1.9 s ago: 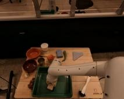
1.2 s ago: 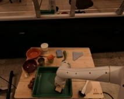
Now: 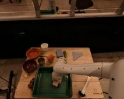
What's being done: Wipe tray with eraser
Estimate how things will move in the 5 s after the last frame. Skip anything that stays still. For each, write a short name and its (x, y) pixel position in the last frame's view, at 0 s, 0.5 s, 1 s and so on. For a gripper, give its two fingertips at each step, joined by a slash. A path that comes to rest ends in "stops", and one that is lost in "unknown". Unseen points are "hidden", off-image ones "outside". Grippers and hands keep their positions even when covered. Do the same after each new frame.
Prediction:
wooden block eraser: (56, 84) (58, 89) (60, 86) (56, 85) (55, 87) (59, 86) (58, 83) (53, 85) (57, 88) (57, 86) (54, 85)
robot's right gripper: (55, 82)/(55, 82) (57, 88)/(56, 88) (60, 84)/(60, 84) (56, 82)/(55, 82) (53, 86)/(53, 86) (59, 85)/(58, 84) (59, 81)/(58, 80) (52, 84)/(51, 84) (57, 86)/(56, 86) (57, 84)/(56, 83) (51, 83)/(50, 83)

